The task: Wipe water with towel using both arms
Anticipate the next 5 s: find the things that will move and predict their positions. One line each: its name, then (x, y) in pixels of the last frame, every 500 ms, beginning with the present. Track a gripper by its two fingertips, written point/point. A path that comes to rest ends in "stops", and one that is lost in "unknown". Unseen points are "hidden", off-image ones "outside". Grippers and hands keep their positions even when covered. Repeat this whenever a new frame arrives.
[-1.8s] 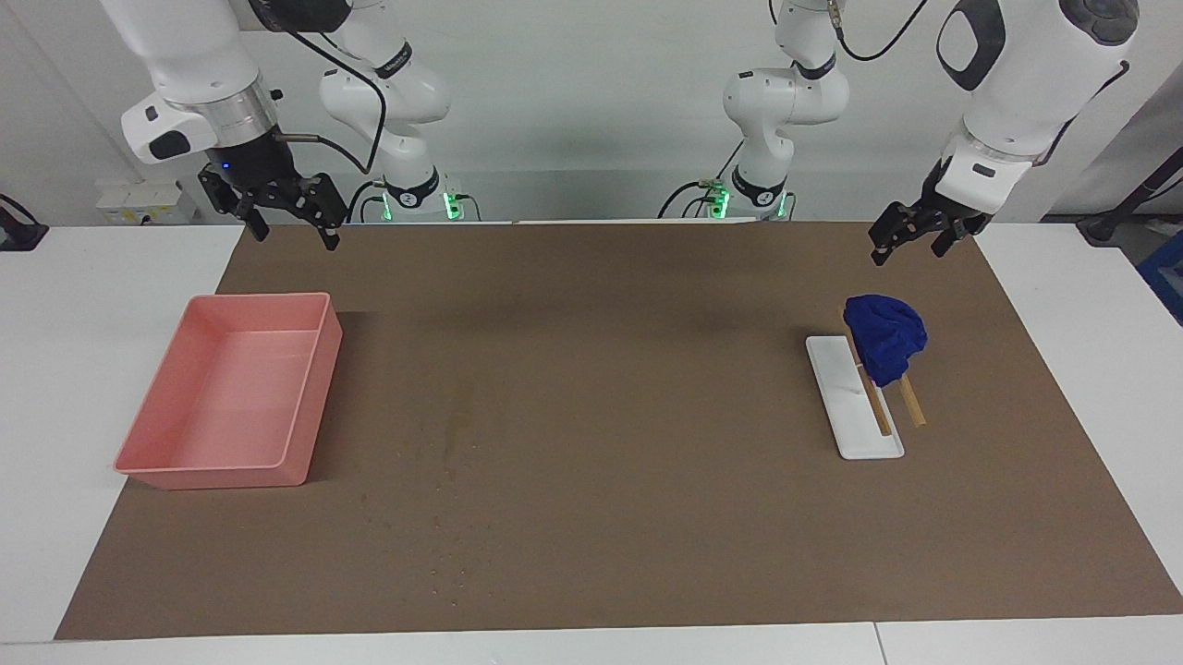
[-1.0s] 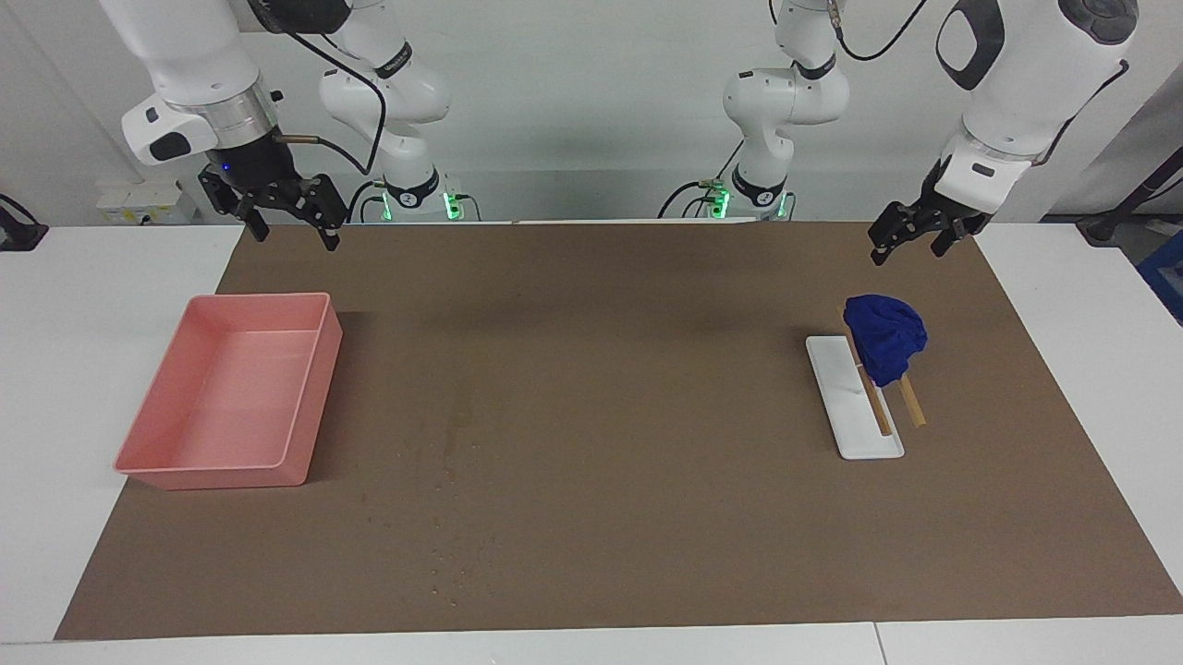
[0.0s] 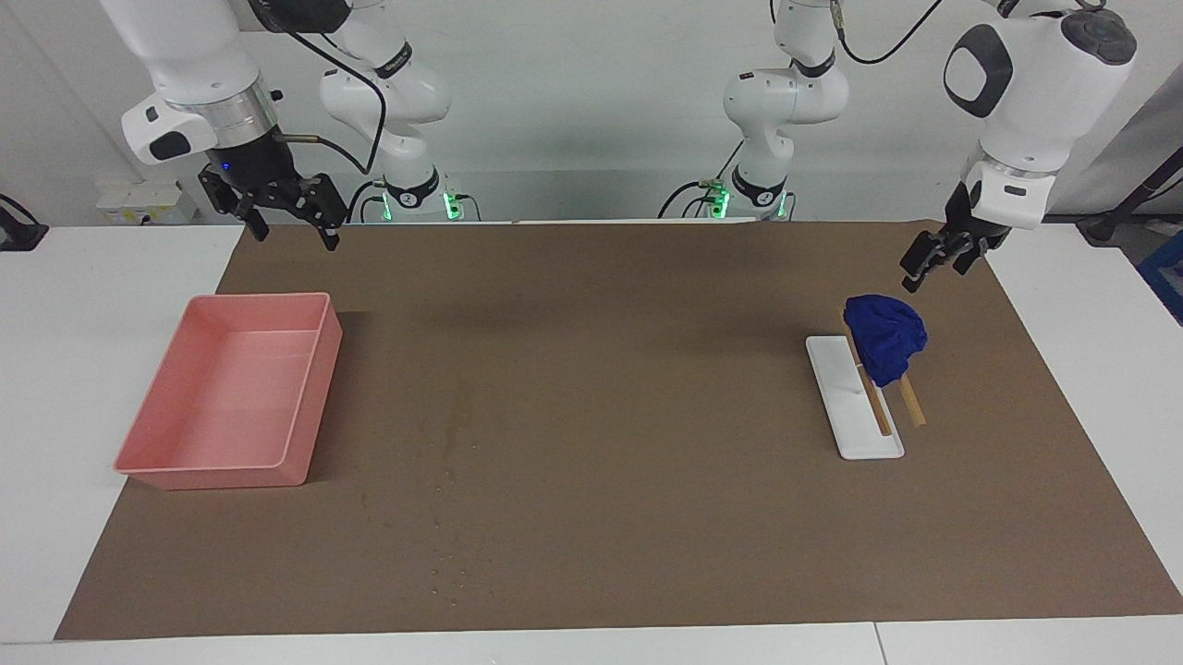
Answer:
blue towel: (885, 336) (885, 336) (885, 336) (884, 337) (882, 328) (847, 309) (710, 294) (603, 278) (549, 265) stops
robot's left gripper: (913, 287)/(960, 270) (899, 316)/(939, 297) (880, 332)/(915, 311) (883, 334)/(897, 324) (900, 320)/(907, 313) (845, 301)/(850, 292) (716, 287)/(716, 277) (616, 266)/(614, 258) (558, 247)/(557, 240) stops
robot's right gripper: (266, 237)/(331, 245) (266, 236)/(332, 245) (266, 236)/(332, 245) (266, 238)/(332, 247) (267, 238)/(332, 247) (282, 234)/(341, 250) (373, 243)/(407, 274) (459, 249)/(477, 285) (522, 238)/(543, 272) (521, 241)/(540, 274) (531, 260)/(535, 266)

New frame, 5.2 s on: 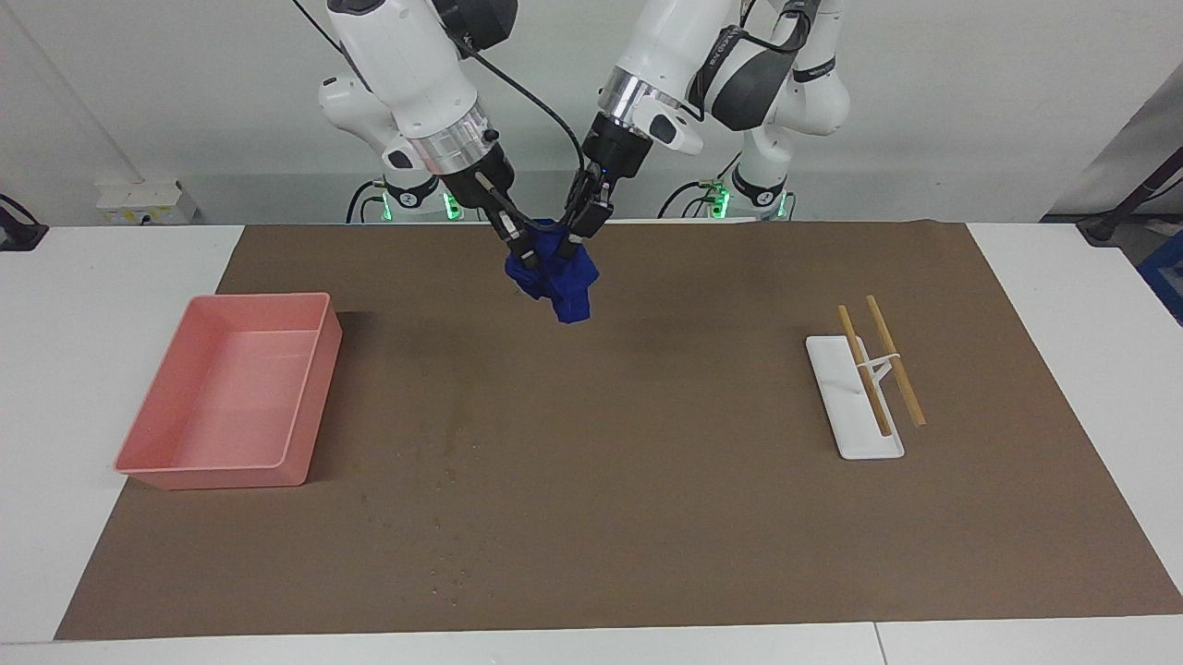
blue towel: (555, 270) (539, 281) (495, 328) (436, 490) (428, 521) (439, 487) (446, 420) (433, 361) (438, 359) (447, 371) (446, 393)
robot's left gripper: (563, 254)/(561, 248) (587, 270)/(581, 250) (680, 292)/(692, 257) (796, 296)/(818, 260) (873, 270)/(906, 239) (931, 238)/(985, 220) (934, 235)/(990, 219) (930, 256)/(987, 243) (926, 271)/(986, 259) (909, 265)/(971, 256) (910, 264)/(972, 255)
robot's right gripper: (530, 260)/(534, 266) (511, 280)/(513, 285) (465, 356)/(468, 360) (419, 485)/(423, 489) (410, 518)/(414, 522) (437, 459)/(442, 463) (438, 387)/(443, 390) (421, 350)/(427, 352) (425, 346)/(431, 348) (445, 368)/(450, 370) (437, 402)/(442, 404)

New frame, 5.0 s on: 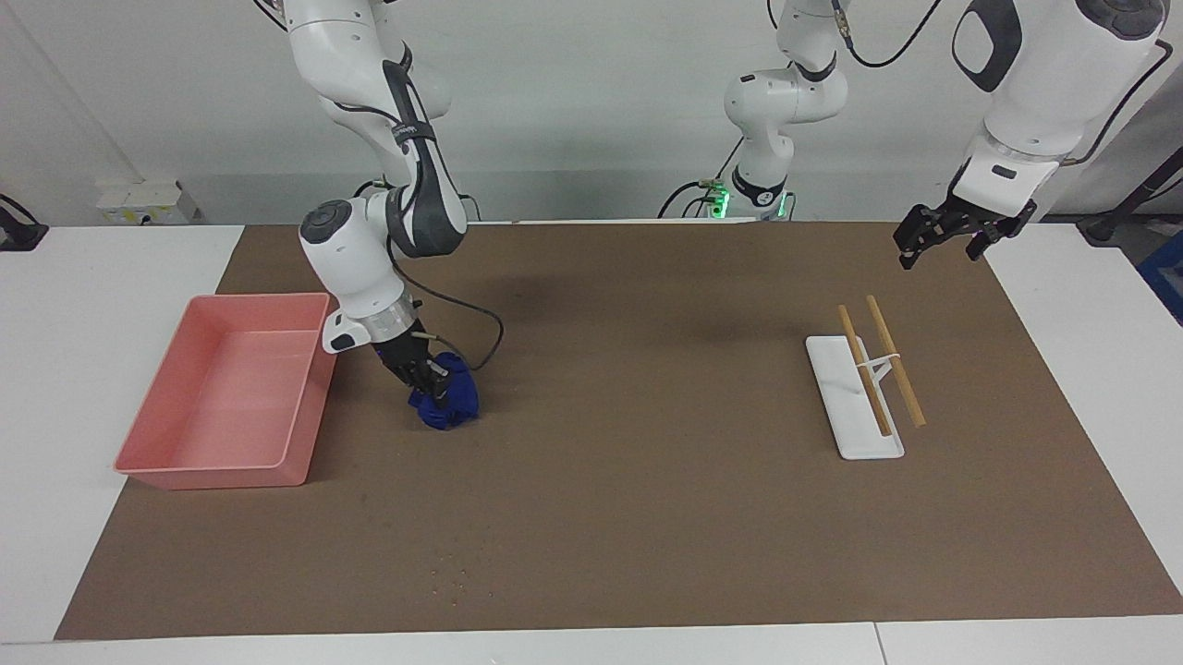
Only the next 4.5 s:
blue towel: (446, 393) (440, 425) (381, 363) (283, 335) (263, 338) (270, 347) stops
robot's right gripper: (437, 403)/(442, 405) (415, 410)/(421, 411) (312, 322)/(318, 324) (230, 318)/(237, 321) (238, 332)/(249, 337) (218, 310)/(264, 327) (254, 276)/(313, 286) (235, 229)/(302, 239) stops

